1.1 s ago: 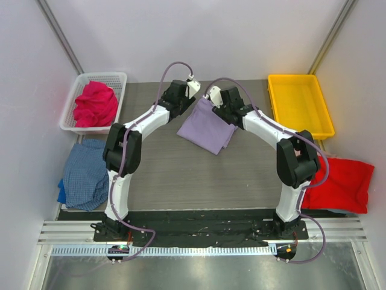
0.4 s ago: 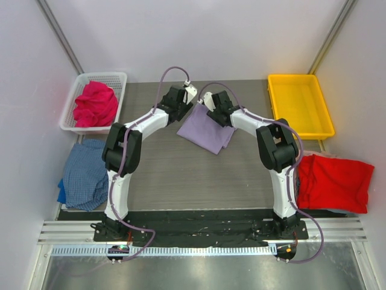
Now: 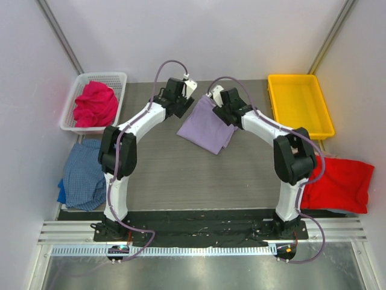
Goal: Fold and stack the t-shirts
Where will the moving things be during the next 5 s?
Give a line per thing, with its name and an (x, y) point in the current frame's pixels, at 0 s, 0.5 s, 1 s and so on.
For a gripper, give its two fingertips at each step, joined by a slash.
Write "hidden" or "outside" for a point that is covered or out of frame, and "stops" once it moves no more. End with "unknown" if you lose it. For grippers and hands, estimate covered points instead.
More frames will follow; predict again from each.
folded purple t-shirt: (208, 127) (208, 127) (208, 127) (208, 127) (207, 127) (205, 128) (219, 130) (238, 134) (265, 142) (292, 151) (312, 156)
robot's left gripper: (169, 101)/(181, 110) (185, 107)/(195, 119) (184, 110)/(195, 123) (184, 110)/(195, 124) (184, 111)/(195, 125) (184, 117)/(195, 131) (184, 118)/(195, 132) (184, 113)/(195, 127) (174, 98)/(188, 112) (172, 107)/(184, 122) (172, 109)/(184, 123)
robot's right gripper: (230, 117)/(240, 107) (228, 141)/(240, 134) (226, 140)/(240, 139) (220, 133)/(231, 135) (217, 129)/(226, 131) (212, 128)/(220, 130) (213, 134)/(215, 134) (232, 135)/(233, 135) (274, 136)/(275, 136) (303, 142)/(304, 141) (328, 147)/(329, 146)

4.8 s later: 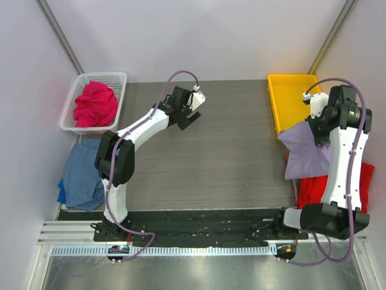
folded purple t-shirt: (308, 151) (317, 163) (332, 173) (342, 178) (342, 178) stops
robot's left gripper: (172, 108)/(184, 122) (173, 110)/(185, 125) (173, 112)/(185, 127) (174, 112)/(185, 127) (175, 113)/(187, 128) (174, 115)/(186, 130) (164, 116)/(179, 129) (153, 112)/(172, 120) (151, 112)/(170, 121) (153, 111)/(172, 119) (149, 109)/(170, 116)
robot's right gripper: (319, 143)/(320, 143) (334, 156)/(335, 155) (352, 173)/(353, 173) (363, 182)/(364, 181) (355, 178)/(368, 174) (353, 159)/(378, 154) (327, 136)/(352, 129) (259, 121)/(278, 114) (234, 113)/(252, 107) (231, 119)/(249, 112) (231, 118)/(249, 112)

